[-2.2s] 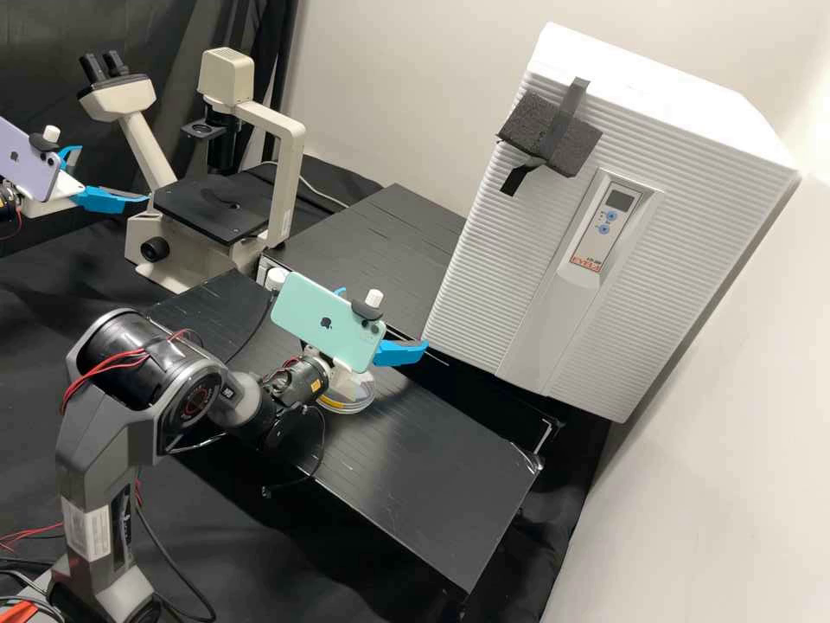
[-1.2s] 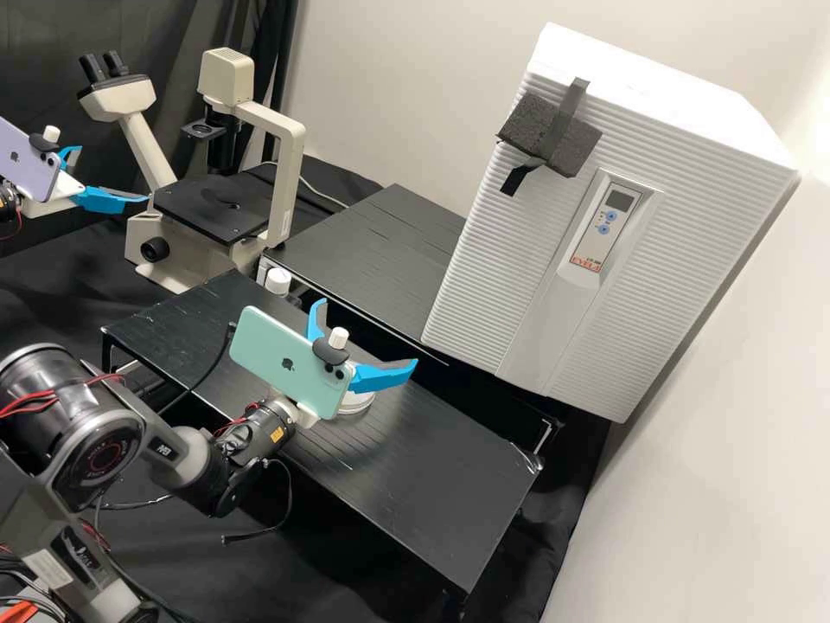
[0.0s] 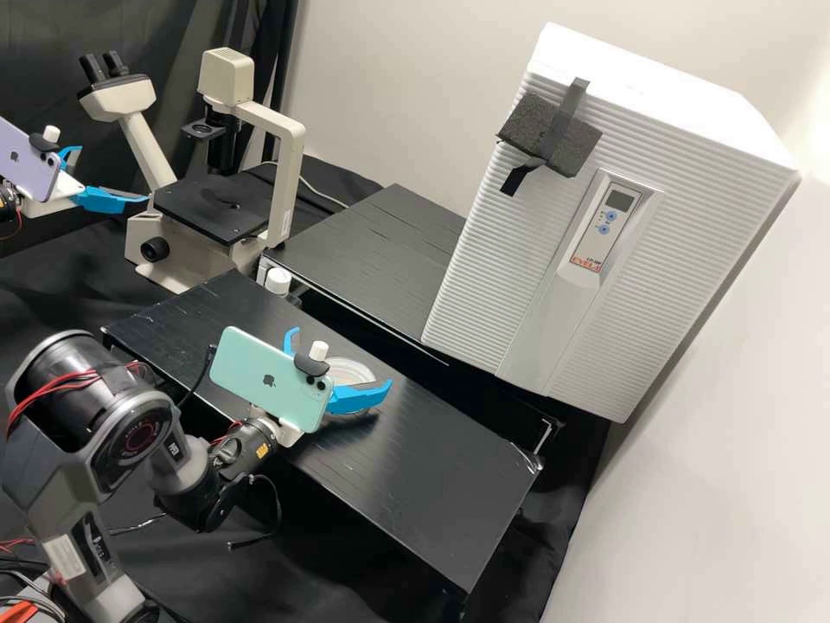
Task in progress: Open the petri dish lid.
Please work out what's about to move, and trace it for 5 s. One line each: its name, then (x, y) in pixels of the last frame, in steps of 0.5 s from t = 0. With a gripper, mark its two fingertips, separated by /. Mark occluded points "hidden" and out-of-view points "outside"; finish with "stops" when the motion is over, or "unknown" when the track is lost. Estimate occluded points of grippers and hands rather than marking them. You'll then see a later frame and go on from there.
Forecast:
robot's right gripper: (382, 389)/(294, 337) (384, 390)/(298, 336) (388, 394)/(303, 339) (379, 384)/(316, 344) (377, 387)/(313, 347) (377, 391)/(314, 349) (385, 396)/(299, 340) (370, 385)/(280, 334) (372, 392)/(284, 341) (376, 396)/(289, 344) (384, 399)/(299, 341)

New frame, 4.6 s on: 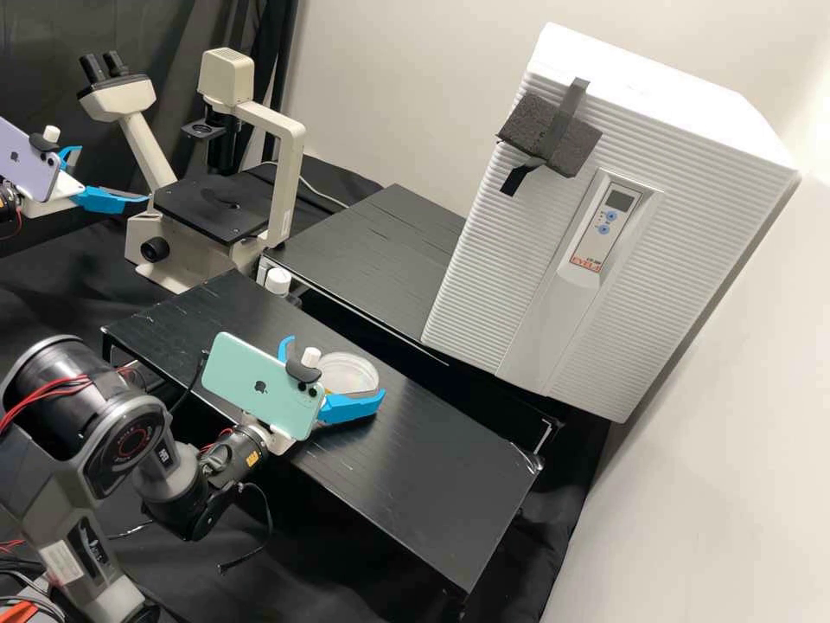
robot's right gripper: (376, 396)/(289, 344) (388, 397)/(304, 336) (373, 392)/(287, 336) (377, 395)/(292, 339) (376, 400)/(293, 345) (379, 401)/(297, 343) (381, 402)/(299, 343) (389, 409)/(308, 348) (391, 410)/(310, 350) stops

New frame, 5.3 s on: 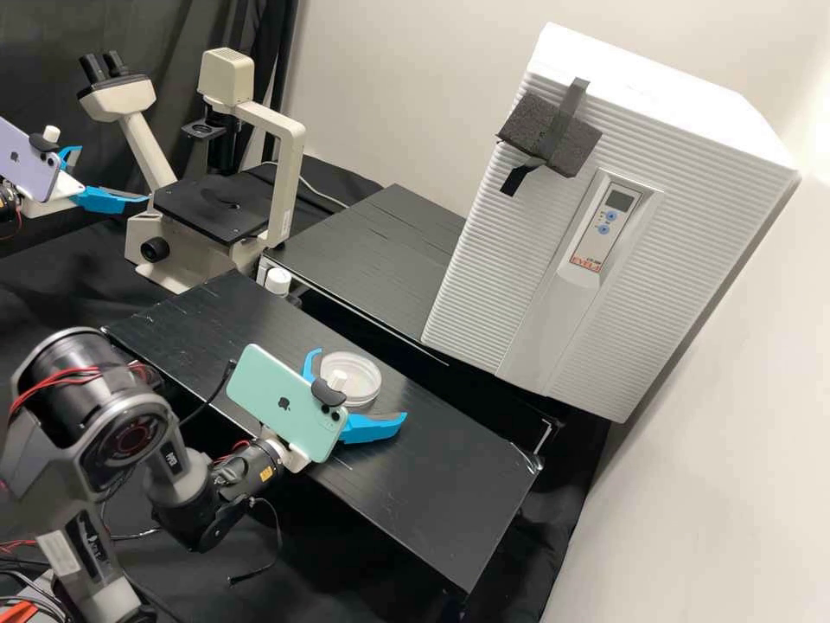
clear petri dish lid: (350, 375) (350, 375) (351, 375) (353, 375) (354, 376) (357, 376) (356, 376) (362, 375) (361, 374) (328, 376) (322, 376)
clear petri dish base: (349, 383) (349, 383) (350, 383) (351, 383) (353, 383) (356, 384) (355, 384) (361, 382) (359, 381) (327, 384) (320, 384)
robot's right gripper: (397, 423)/(317, 358) (390, 420)/(310, 357) (397, 416)/(318, 353) (394, 400)/(335, 354) (393, 400)/(335, 353) (390, 399)/(331, 353) (390, 400)/(331, 352) (400, 407)/(344, 349) (384, 393)/(321, 339) (361, 389)/(292, 349) (367, 406)/(275, 354)

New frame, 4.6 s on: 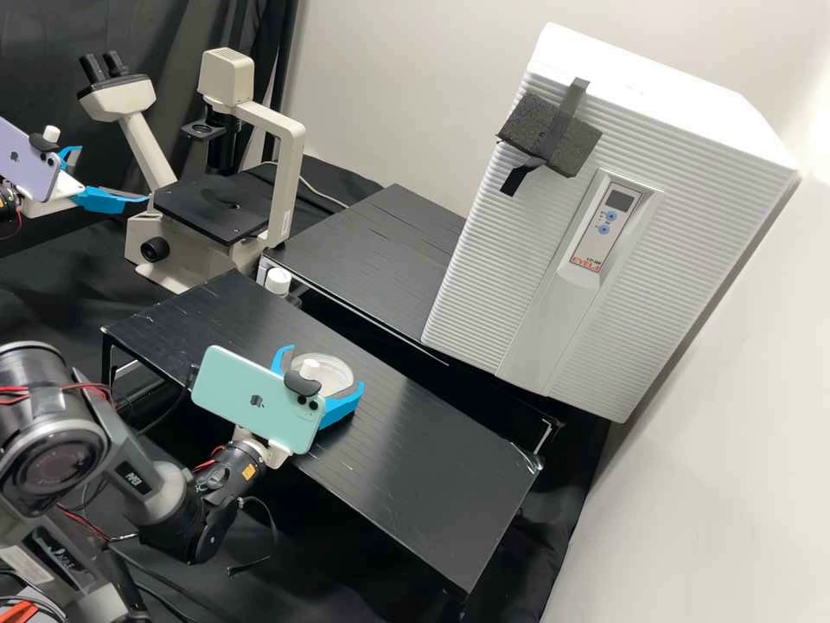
robot's right gripper: (358, 393)/(290, 354) (367, 406)/(275, 354) (367, 399)/(274, 349) (357, 387)/(287, 351) (351, 382)/(282, 347) (363, 390)/(270, 341) (362, 388)/(270, 339) (361, 391)/(269, 341) (352, 381)/(285, 345) stops

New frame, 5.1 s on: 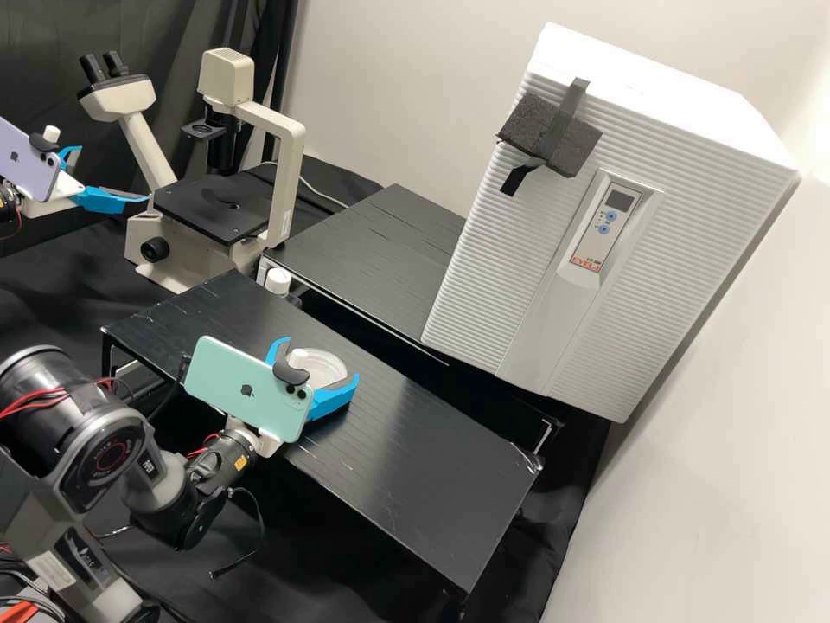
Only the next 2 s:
clear petri dish lid: (315, 371) (345, 362) (397, 419) (397, 427) (396, 437)
robot's right gripper: (353, 384)/(286, 346) (377, 386)/(313, 334) (425, 457)/(377, 391) (426, 460)/(378, 396) (429, 479)/(365, 393)

